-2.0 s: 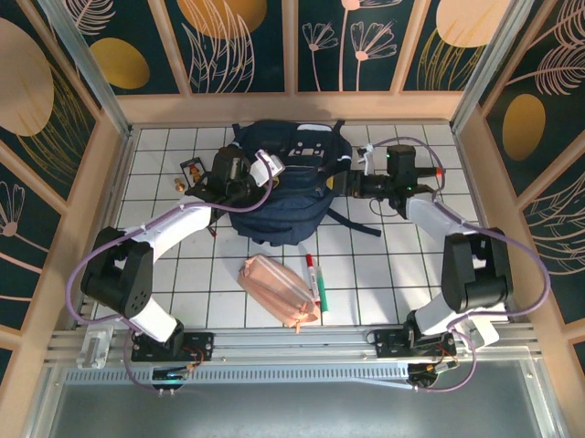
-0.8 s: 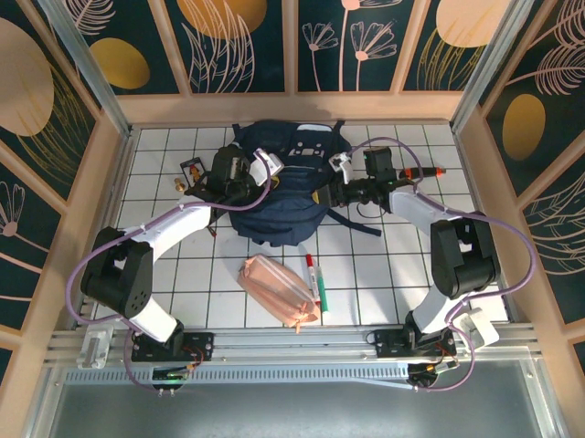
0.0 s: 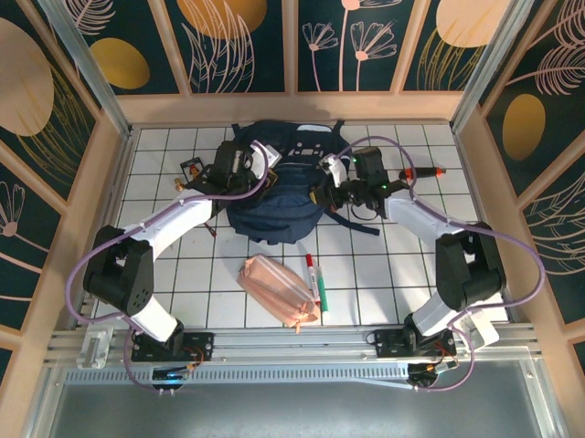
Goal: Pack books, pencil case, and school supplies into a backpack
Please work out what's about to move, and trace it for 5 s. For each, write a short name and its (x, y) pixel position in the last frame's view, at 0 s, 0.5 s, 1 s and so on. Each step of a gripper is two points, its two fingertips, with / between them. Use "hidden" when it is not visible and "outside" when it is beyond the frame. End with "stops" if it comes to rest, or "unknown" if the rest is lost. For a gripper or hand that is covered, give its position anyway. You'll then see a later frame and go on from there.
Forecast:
navy blue backpack: (286, 180) (284, 183) (281, 185) (283, 183) (285, 180) (288, 178) (287, 176) (286, 172) (290, 169) (301, 165) (302, 166)
left gripper: (275, 175)/(275, 180) (278, 182)/(276, 186) (272, 184)/(271, 188) (287, 179)/(286, 183) (302, 174)/(301, 178) (316, 169)/(316, 173) (314, 163)/(315, 167) (313, 155)/(314, 160) (315, 145)/(316, 150) (317, 130)/(319, 134) (318, 130)/(320, 134)
right gripper: (310, 196)/(310, 193) (294, 207)/(293, 203) (279, 214)/(278, 210) (297, 206)/(296, 202) (315, 198)/(314, 194) (334, 190)/(333, 186) (313, 203)/(312, 200) (304, 203)/(303, 199) (307, 198)/(307, 194) (322, 193)/(322, 189) (329, 190)/(330, 186)

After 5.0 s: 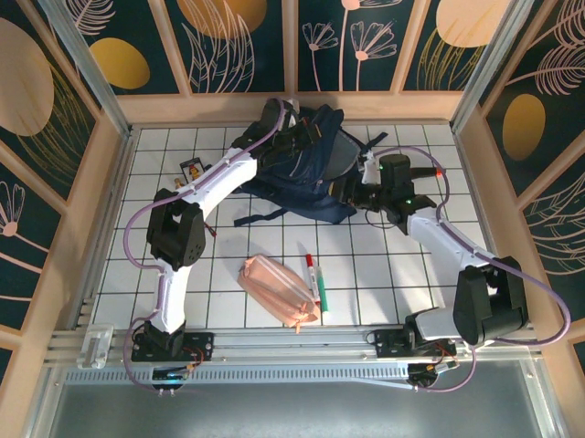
left gripper: (318, 130)/(320, 134) (318, 131)/(320, 135) (315, 160)/(316, 164) (312, 189)/(312, 193) (318, 189)/(318, 193) (317, 188)/(317, 193) (309, 188)/(308, 192) (297, 186)/(296, 192) (299, 185)/(303, 192) (302, 183)/(311, 193) (300, 181)/(311, 193)
right gripper: (329, 190)/(330, 186) (320, 174)/(321, 169) (315, 168)/(317, 163) (311, 162)/(313, 158) stops

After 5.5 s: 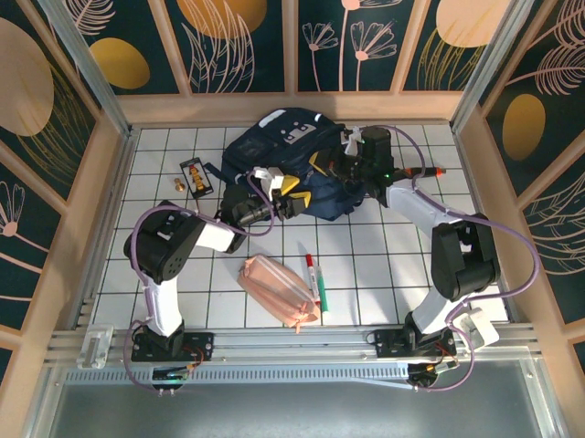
navy blue backpack: (294, 164) (293, 165) (293, 166) (292, 166) (292, 168) (298, 169) (304, 170) (307, 171) (305, 171) stops
left gripper: (299, 180)/(311, 193) (301, 180)/(311, 192) (302, 181)/(312, 191) (302, 181)/(308, 187) (300, 185)/(303, 188) (287, 183)/(289, 186) (271, 181)/(273, 184) (265, 151)/(286, 178) (291, 150)/(307, 181) (296, 162)/(299, 166) (292, 160)/(294, 164)
right gripper: (309, 162)/(311, 158) (308, 164)/(310, 159) (306, 165)/(308, 160) (307, 166)/(309, 161) (309, 168)/(311, 164) (313, 166)/(315, 162) (317, 163)/(319, 159) (314, 158)/(316, 154) (309, 159)/(311, 155) (304, 169)/(306, 165) (292, 213)/(299, 207)

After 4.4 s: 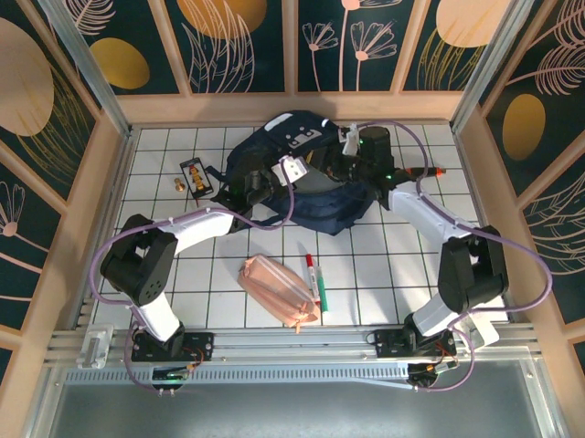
pink pencil case: (279, 291) (279, 291) (279, 291) (282, 284) (296, 251) (310, 218) (315, 191) (307, 175) (294, 160) (282, 153) (281, 153)
left gripper: (297, 162)/(300, 167) (292, 160)/(295, 164) (288, 158)/(290, 162) (284, 156)/(286, 160) (282, 156)/(284, 160) (280, 157)/(282, 160) (278, 155)/(280, 159) (276, 150)/(279, 155) (274, 147)/(278, 152) stops
right gripper: (306, 161)/(308, 156) (295, 205)/(300, 198) (283, 249)/(292, 241) (278, 277)/(290, 268) (300, 246)/(308, 236) (321, 214)/(326, 204) (331, 189)/(334, 178) (325, 173)/(326, 162) (312, 161)/(310, 150) (294, 158)/(292, 147) (296, 163)/(294, 145)

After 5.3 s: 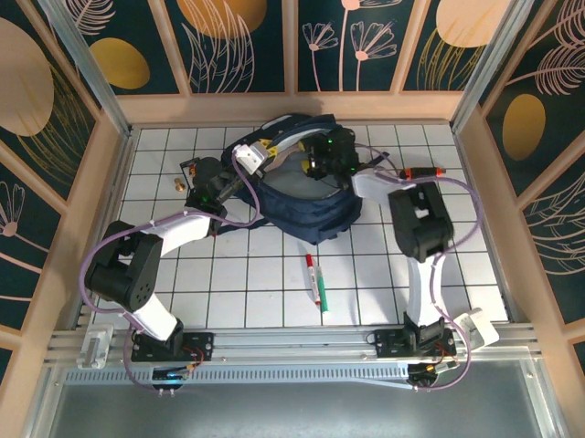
left gripper: (273, 145)/(277, 151) (276, 153)/(279, 158) (278, 161)/(281, 166) (278, 164)/(282, 170) (263, 160)/(274, 171) (252, 164)/(265, 174) (251, 174)/(259, 181) (250, 183)/(254, 187) stops
right gripper: (303, 167)/(300, 144) (309, 174)/(317, 145) (315, 181)/(333, 146) (312, 172)/(322, 139) (306, 158)/(309, 144) (305, 152)/(307, 147) stops

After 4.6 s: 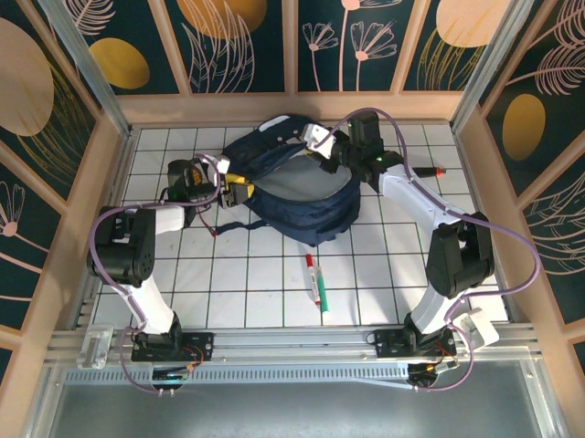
left gripper: (247, 180)/(254, 186) (247, 183)/(252, 188) (247, 185)/(251, 190) (247, 188)/(250, 191) (247, 190)/(250, 193) (255, 191)/(258, 195) (277, 196)/(280, 199) (286, 195)/(289, 199) (271, 177)/(275, 183) (260, 173)/(263, 179) (255, 171)/(257, 177)
right gripper: (305, 151)/(308, 146) (304, 149)/(306, 144) (302, 147)/(304, 142) (300, 147)/(302, 142) (298, 149)/(299, 145) (298, 156)/(300, 152) (305, 168)/(307, 163) (320, 170)/(333, 160) (284, 215)/(288, 206) (255, 213)/(257, 206) (234, 203)/(237, 197)

